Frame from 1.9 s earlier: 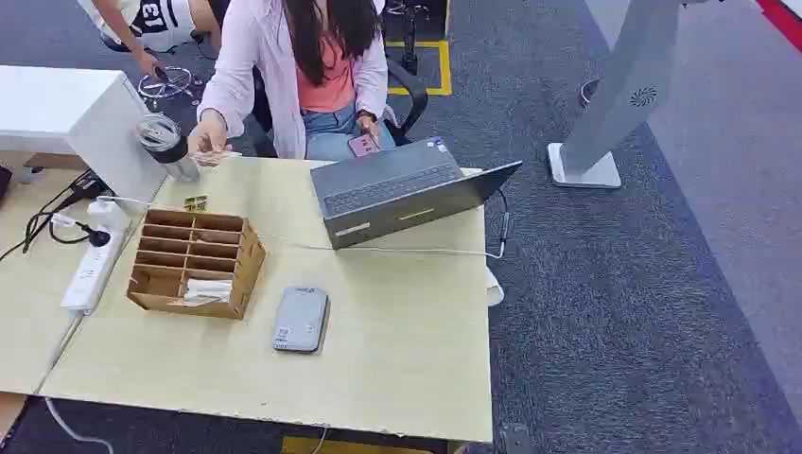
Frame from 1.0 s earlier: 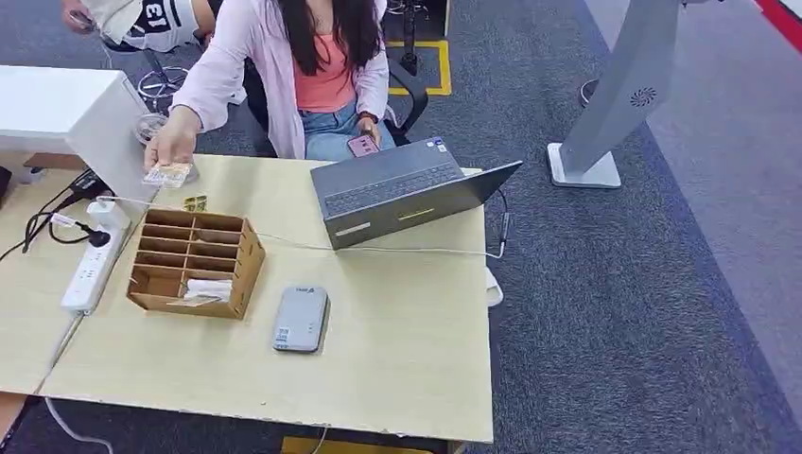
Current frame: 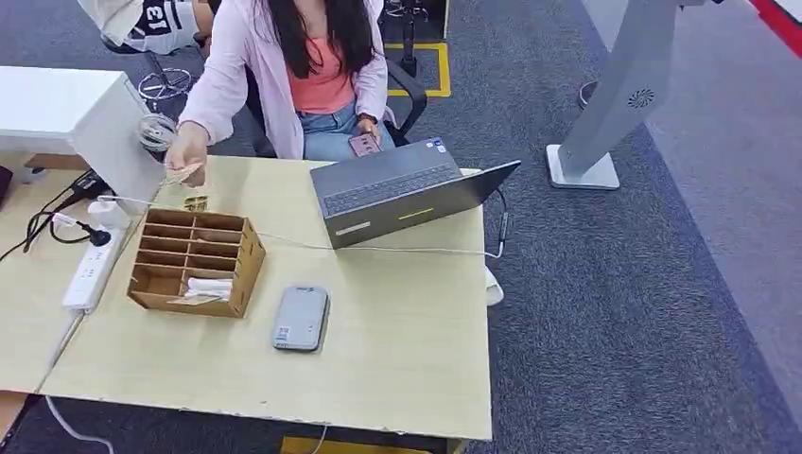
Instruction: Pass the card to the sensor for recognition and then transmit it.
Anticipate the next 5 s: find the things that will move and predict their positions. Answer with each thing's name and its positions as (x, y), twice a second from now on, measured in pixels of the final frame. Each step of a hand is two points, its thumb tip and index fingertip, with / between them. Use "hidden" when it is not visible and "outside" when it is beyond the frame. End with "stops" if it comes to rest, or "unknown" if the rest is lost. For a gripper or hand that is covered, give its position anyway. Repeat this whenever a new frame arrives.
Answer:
tan printed card: (183, 173) (38, 189) (70, 207) (38, 218) (71, 213) (165, 208) (221, 221) (271, 258) (286, 284) (291, 299) (286, 274)
grey robot hand: outside outside outside (36, 227)/(36, 212) (67, 222)/(52, 205) (160, 215)/(151, 200) (213, 227)/(206, 208) (264, 263)/(259, 246) (279, 288)/(276, 270) (285, 304)/(281, 286) (279, 278)/(275, 261)
human hand on the left: (177, 169)/(184, 179) (36, 178)/(49, 188) (66, 202)/(78, 211) (46, 209)/(65, 214) (87, 198)/(96, 209) (161, 168)/(166, 178) (272, 142)/(269, 150) (273, 184)/(265, 190) (275, 187)/(270, 194) stops

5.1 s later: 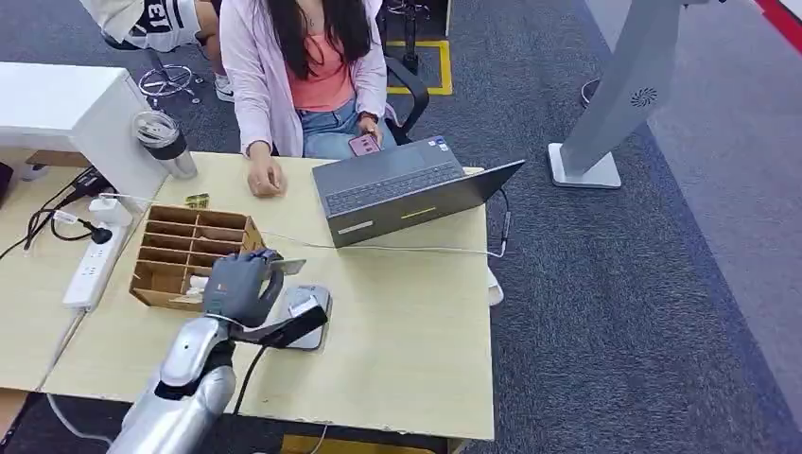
tan printed card: (284, 267) (231, 198) (155, 118) (138, 98) (270, 127) (268, 197) stops
grey robot hand: (277, 271)/(273, 255) (221, 205)/(216, 187) (147, 130)/(138, 109) (112, 129)/(97, 89) (159, 213)/(129, 131) (211, 312)/(188, 240) (216, 333)/(195, 261) (211, 329)/(190, 257) (206, 325)/(185, 252) (197, 319)/(174, 245) (188, 316)/(164, 243)
human hand on the left: (281, 186)/(274, 192) (221, 166)/(240, 181) (166, 112)/(163, 131) (145, 90)/(147, 106) (269, 134)/(275, 133) (268, 186)/(256, 193) stops

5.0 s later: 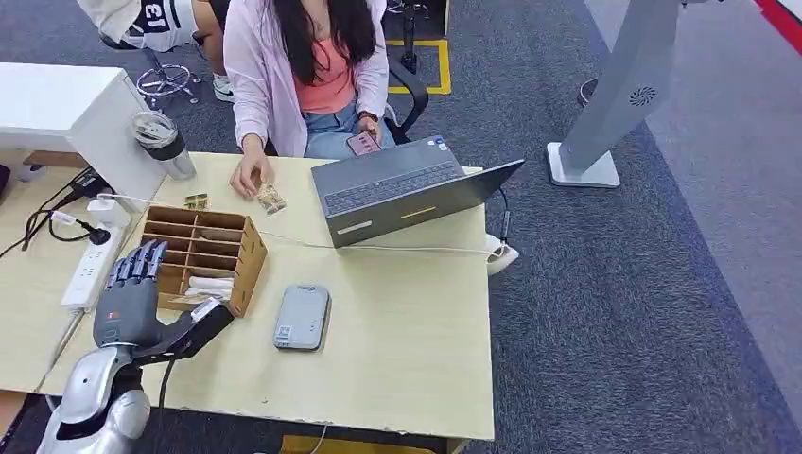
thin beige card: (193, 300) (193, 300) (193, 300) (193, 300) (193, 300) (193, 300) (193, 300) (193, 300) (192, 296) (189, 286) (182, 277)
small gold holder: (195, 203) (195, 203) (195, 203) (195, 203) (195, 203) (199, 203) (214, 201) stops
grey robot hand: (188, 316)/(164, 243) (188, 316)/(165, 243) (188, 316)/(165, 243) (191, 324)/(170, 252) (193, 332)/(174, 262) (192, 332)/(172, 262) (194, 317)/(173, 247) (193, 309)/(173, 235) (189, 303)/(175, 245) (179, 288)/(178, 272) (172, 278)/(170, 265)
human hand on the left: (267, 183)/(256, 193) (266, 183)/(256, 193) (266, 185)/(256, 194) (266, 186)/(256, 194) (265, 185)/(255, 195) (255, 186)/(245, 195) (227, 194)/(213, 200) (233, 198)/(223, 206) (238, 220)/(232, 234) stops

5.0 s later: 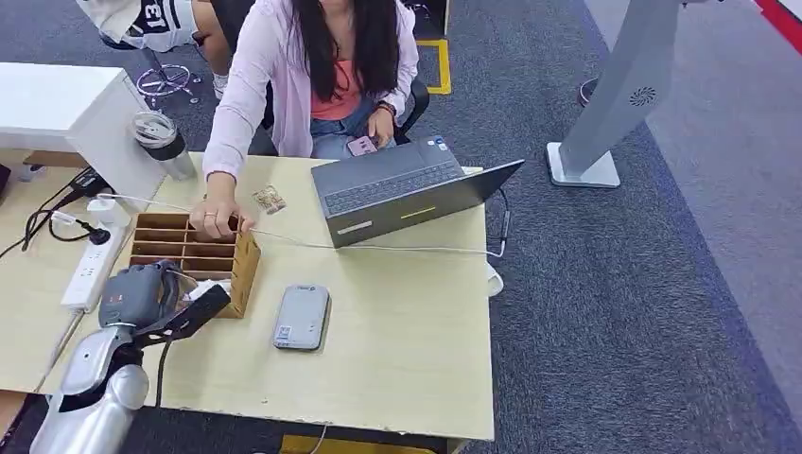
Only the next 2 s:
thin beige card: (182, 277) (168, 246) (152, 195) (139, 134) (145, 134)
grey robot hand: (172, 278)/(170, 265) (157, 247)/(158, 232) (138, 198)/(144, 183) (126, 137)/(130, 122) (140, 143)/(134, 123)
human hand on the left: (236, 222)/(228, 235) (236, 222)/(228, 235) (214, 183)/(200, 211) (147, 134)/(148, 146) (152, 132)/(153, 144)

